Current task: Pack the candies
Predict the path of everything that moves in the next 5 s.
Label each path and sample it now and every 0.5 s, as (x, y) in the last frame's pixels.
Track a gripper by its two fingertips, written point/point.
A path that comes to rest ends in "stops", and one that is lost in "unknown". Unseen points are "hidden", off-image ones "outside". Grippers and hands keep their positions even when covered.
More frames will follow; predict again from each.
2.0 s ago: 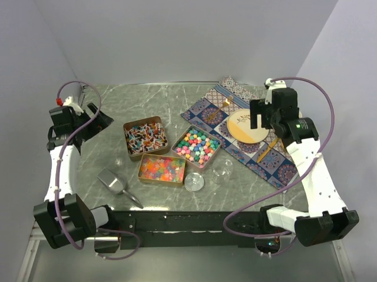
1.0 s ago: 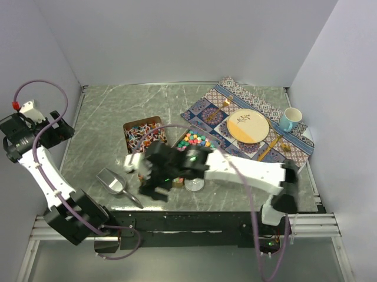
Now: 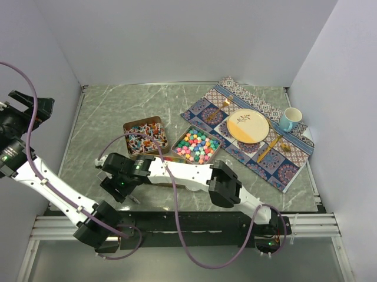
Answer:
metal scoop: (116, 185) (116, 185) (116, 185) (125, 163) (149, 112) (169, 127) (177, 166) (176, 163) (167, 149) (161, 145) (157, 142)
robot's left gripper: (34, 110)/(51, 98) (33, 110)/(50, 98) (35, 112)/(53, 101) (33, 113)/(52, 101) (12, 64)/(32, 56) (113, 132)/(113, 132) (127, 165)/(127, 165) (138, 153)/(138, 154) (142, 139)/(145, 139) (145, 140)/(148, 139) (153, 147)/(153, 146)
robot's right gripper: (117, 201)/(126, 190) (122, 202)/(130, 192) (125, 200)/(130, 194) (130, 199)/(132, 196) (141, 134)/(143, 131) (197, 129)/(198, 126) (200, 158)/(199, 155) (193, 160)/(192, 157) (189, 151)/(190, 148) (182, 146)/(183, 143) (176, 144)/(176, 141)

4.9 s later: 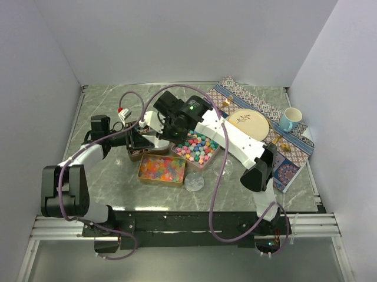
metal scoop: (158, 142) (155, 142) (154, 143) (154, 145) (153, 146) (152, 147) (158, 153) (173, 165) (184, 180) (180, 172) (183, 170)
robot's left gripper: (153, 146)/(153, 145) (148, 146)/(148, 146) (148, 147)/(148, 147) (148, 147)/(148, 147) (148, 147)/(148, 147) (147, 146)/(147, 146) (133, 138)/(133, 136) (102, 99)/(120, 98) (126, 159)/(126, 159) (133, 165)/(133, 165) (141, 171)/(141, 171)
robot's right gripper: (176, 143)/(177, 139) (174, 146)/(176, 140) (174, 148)/(176, 142) (174, 150)/(175, 145) (175, 149)/(176, 145) (173, 148)/(173, 144) (176, 153)/(177, 149) (194, 164)/(194, 160) (207, 183)/(207, 179) (196, 171)/(197, 167) (201, 170)/(202, 166)

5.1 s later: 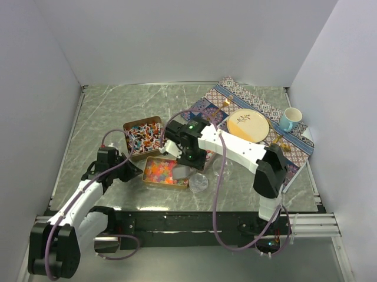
metal scoop: (184, 171) (179, 170) (173, 173) (168, 177) (162, 178) (164, 173) (166, 155) (197, 136) (224, 142) (235, 161) (241, 164)
gold tin of gummy candies: (167, 173) (167, 173) (166, 173) (163, 176) (161, 178) stops
robot's left gripper: (142, 171)/(142, 171) (142, 172)/(142, 172) (136, 167)/(136, 167) (133, 166)/(133, 166) (130, 159)/(130, 159) (130, 156)/(130, 156) (123, 149)/(123, 149) (118, 143)/(118, 143) (117, 139)/(117, 139) stops
robot's right gripper: (201, 170)/(202, 166) (199, 167)/(200, 163) (193, 169)/(193, 165) (191, 176)/(191, 172) (188, 180)/(188, 176) (185, 174)/(185, 171) (183, 172)/(184, 169) (207, 139)/(209, 135) (246, 159)/(248, 155) (257, 171)/(258, 168) (266, 171)/(267, 167)

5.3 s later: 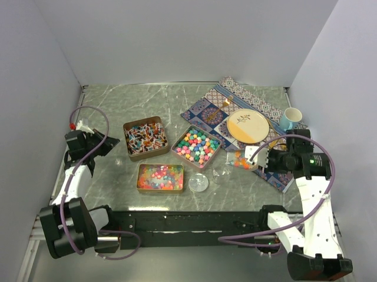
metal scoop: (244, 160) (239, 163) (238, 164) (239, 155) (218, 126) (185, 129) (167, 136) (160, 136) stops
robot's left gripper: (118, 140)/(118, 140) (118, 140)/(118, 140) (118, 140)/(118, 140) (118, 139)/(118, 139) (132, 134)/(137, 128) (145, 134)/(147, 130) (148, 135)/(150, 132) (151, 136)/(151, 136) stops
robot's right gripper: (270, 164)/(270, 160) (268, 164)/(268, 160) (266, 162)/(266, 158) (266, 156)/(265, 152) (244, 128)/(245, 123) (203, 137)/(204, 133) (190, 141)/(190, 137) (181, 137)/(182, 133) (174, 142)/(176, 130) (174, 138)/(175, 129) (175, 136)/(175, 132)

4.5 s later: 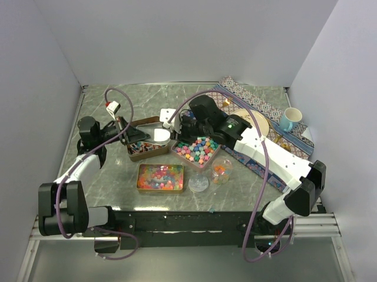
metal scoop: (156, 134) (157, 135) (188, 129) (210, 131) (215, 136) (212, 139) (210, 139) (208, 143) (203, 150) (196, 150) (191, 150)
robot's left gripper: (149, 136)/(149, 136) (149, 135)/(149, 135) (121, 112)/(126, 105) (118, 148)/(125, 139) (117, 147)/(124, 137) (117, 146)/(124, 136) (117, 147)/(124, 137) (118, 153)/(125, 143) (118, 153)/(125, 143) (118, 152)/(125, 141) (116, 148)/(124, 138)
robot's right gripper: (174, 138)/(175, 129) (175, 136)/(175, 132) (201, 127)/(201, 123) (228, 125)/(227, 121) (227, 124)/(225, 121) (223, 126)/(221, 123) (219, 128)/(217, 125) (223, 133)/(222, 130) (220, 135)/(219, 132) (217, 142)/(216, 139) (212, 148)/(212, 145)

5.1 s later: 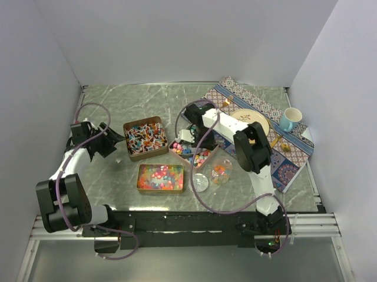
metal scoop: (190, 150) (190, 148) (194, 140) (200, 132) (216, 127) (230, 146) (239, 162) (240, 164) (238, 165) (240, 162) (219, 136)
robot's left gripper: (116, 148)/(124, 138) (117, 146)/(125, 138) (115, 146)/(123, 139) (113, 142)/(122, 136) (112, 138)/(120, 131) (111, 137)/(120, 131) (110, 138)/(119, 131) (110, 136)/(119, 130) (110, 140)/(118, 133) (111, 139)/(119, 132) (129, 127)/(135, 121)
robot's right gripper: (212, 150)/(211, 147) (209, 151)/(209, 148) (210, 144)/(211, 141) (214, 142)/(215, 139) (232, 130)/(234, 127) (251, 156)/(253, 152) (256, 169)/(257, 165) (262, 164)/(262, 160) (258, 165)/(258, 161) (259, 161)/(259, 157) (248, 137)/(249, 133)

